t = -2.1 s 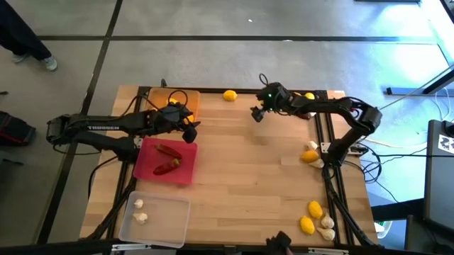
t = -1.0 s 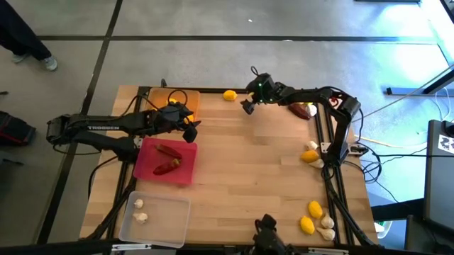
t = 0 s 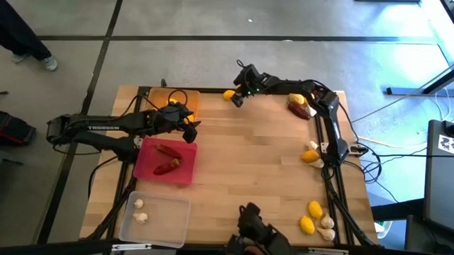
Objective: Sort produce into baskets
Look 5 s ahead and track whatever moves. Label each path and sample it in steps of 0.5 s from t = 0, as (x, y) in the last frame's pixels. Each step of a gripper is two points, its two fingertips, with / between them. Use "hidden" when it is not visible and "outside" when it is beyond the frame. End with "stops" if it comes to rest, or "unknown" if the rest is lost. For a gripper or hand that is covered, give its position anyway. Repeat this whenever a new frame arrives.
robot's right gripper: (231, 98)/(237, 90) (232, 99)/(236, 93) (234, 96)/(234, 96) (233, 94)/(234, 92) (229, 92)/(233, 84) (222, 90)/(226, 82) (225, 94)/(229, 87) (225, 93)/(228, 87) (223, 94)/(226, 87) (224, 96)/(227, 90) (227, 97)/(230, 91)

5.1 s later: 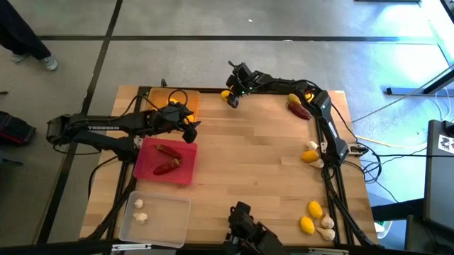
yellow lemon: (227, 96) (232, 98) (234, 100) (233, 99) (232, 101) (227, 108) (223, 122) (229, 127) (236, 116) (228, 120) (224, 123)
robot's left gripper: (194, 113)/(200, 122) (194, 113)/(200, 122) (194, 113)/(200, 122) (194, 113)/(200, 122) (194, 113)/(200, 122) (198, 119)/(204, 130) (201, 125)/(206, 136) (201, 125)/(206, 136) (202, 124)/(206, 135) (207, 120)/(211, 129) (217, 122)/(220, 131)
robot's right gripper: (228, 98)/(231, 91) (233, 103)/(236, 97) (235, 106)/(239, 98) (234, 103)/(237, 97) (234, 103)/(236, 98) (229, 113)/(230, 107) (227, 126)/(228, 119) (233, 132)/(234, 125) (237, 121)/(239, 114) (228, 123)/(230, 115) (224, 127)/(225, 119)

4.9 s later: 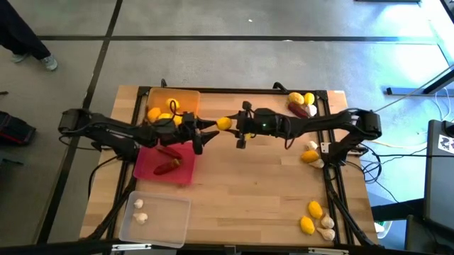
yellow lemon: (224, 123) (225, 121) (228, 118) (225, 122) (224, 123) (224, 124) (223, 125) (223, 126) (223, 127) (222, 128) (212, 123)
robot's right gripper: (224, 127)/(225, 119) (225, 125)/(226, 117) (229, 120)/(231, 112) (225, 125)/(226, 116) (222, 129)/(223, 120) (223, 131)/(224, 122) (223, 131)/(224, 123) (223, 132)/(224, 123) (223, 133)/(223, 124) (221, 134)/(221, 125) (222, 134)/(224, 121)

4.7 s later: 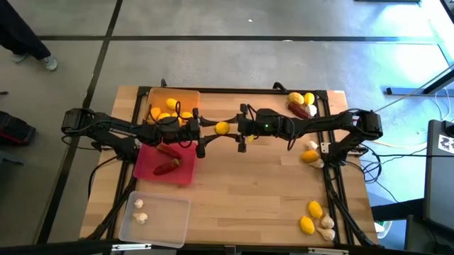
yellow lemon: (222, 128) (205, 119) (188, 110) (179, 105) (180, 106) (182, 107) (185, 105) (188, 102) stops
robot's left gripper: (221, 124)/(222, 134) (212, 118)/(214, 127) (180, 102)/(186, 107) (177, 106)/(184, 110) (176, 108)/(183, 112) (174, 108)/(183, 113) (172, 106)/(182, 112) (184, 107)/(192, 115) (195, 113)/(201, 124) (198, 119)/(204, 129) (199, 118)/(205, 129)
robot's right gripper: (221, 134)/(221, 125) (230, 130)/(233, 115) (239, 129)/(244, 115) (241, 128)/(247, 115) (242, 129)/(247, 116) (242, 129)/(248, 115) (242, 129)/(247, 116) (244, 129)/(249, 115) (259, 128)/(265, 115) (288, 118)/(297, 107) (289, 101)/(301, 95)

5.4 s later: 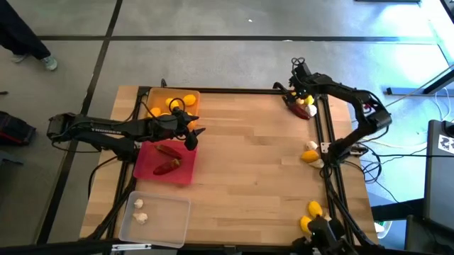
yellow potato: (296, 98) (295, 98) (285, 99) (262, 110) (240, 122) (236, 124) (233, 125) (231, 125) (231, 125) (226, 123) (208, 124)
robot's left gripper: (199, 118)/(205, 129) (199, 118)/(205, 128) (199, 118)/(205, 128) (201, 118)/(207, 127) (209, 120)/(213, 129) (224, 121)/(229, 130) (231, 118)/(235, 128) (232, 120)/(236, 130) (232, 121)/(236, 129) (228, 119)/(231, 127) (210, 119)/(214, 127)
robot's right gripper: (290, 99)/(301, 93) (289, 103)/(299, 97) (287, 103)/(292, 99) (261, 112)/(265, 105) (240, 125)/(242, 116) (237, 129)/(238, 119) (234, 131)/(236, 121) (231, 133)/(232, 123) (231, 132)/(232, 122) (246, 128)/(251, 112) (253, 138)/(258, 123)

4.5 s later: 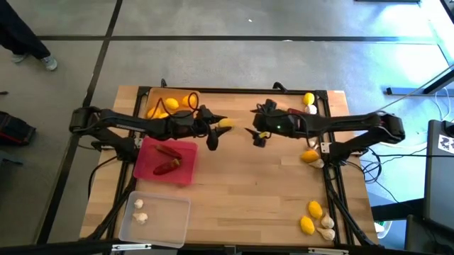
yellow potato: (226, 123) (208, 124) (185, 112) hidden hidden hidden hidden hidden hidden hidden hidden
robot's left gripper: (228, 119)/(231, 127) (210, 119)/(214, 127) (183, 108)/(190, 115) (176, 102)/(185, 107) (177, 102)/(185, 107) (178, 101)/(186, 107) (179, 101)/(187, 107) (178, 100)/(188, 107) (184, 100)/(195, 109) (190, 107)/(200, 117) (190, 108)/(200, 117)
robot's right gripper: (246, 128)/(251, 112) (253, 138)/(258, 123) (250, 136)/(256, 123) (250, 136)/(257, 124) (250, 138)/(256, 126) (249, 140)/(255, 128) (248, 140)/(254, 128) (248, 140)/(254, 128) (249, 137)/(256, 124) (269, 126)/(277, 113) (288, 117)/(296, 105)

